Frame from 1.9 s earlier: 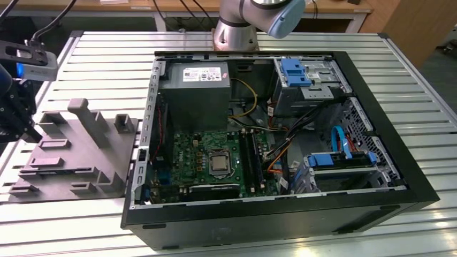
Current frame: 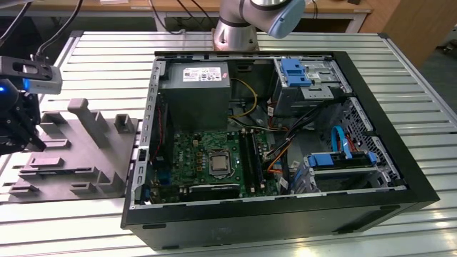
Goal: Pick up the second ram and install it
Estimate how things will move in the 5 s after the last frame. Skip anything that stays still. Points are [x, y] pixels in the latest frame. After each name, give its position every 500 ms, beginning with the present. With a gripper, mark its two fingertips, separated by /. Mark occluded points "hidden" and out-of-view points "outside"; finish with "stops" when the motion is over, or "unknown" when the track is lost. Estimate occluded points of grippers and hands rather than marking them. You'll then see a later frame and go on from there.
gripper: [43, 158]/[43, 159] [43, 161]/[43, 161] [43, 162]/[43, 163] [43, 165]/[43, 165] [44, 167]/[44, 167] [45, 169]/[45, 169] [46, 170]/[46, 171] [47, 173]/[47, 173] [47, 174]/[47, 174] stops

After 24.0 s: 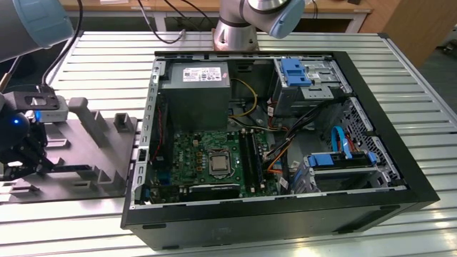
black RAM stick: [56, 169] [55, 168] [54, 167] [53, 165] [52, 164] [51, 163] [51, 163] [51, 162] [50, 161] [48, 159] [46, 157]
gripper: [50, 177]/[50, 178] [49, 176]/[48, 176] [47, 175]/[47, 175] [46, 174]/[46, 174] [45, 172]/[44, 173] [44, 171]/[43, 172] [43, 171]/[43, 172] [43, 171]/[43, 171] [41, 169]/[41, 170] [39, 167]/[39, 168] [37, 165]/[37, 166]

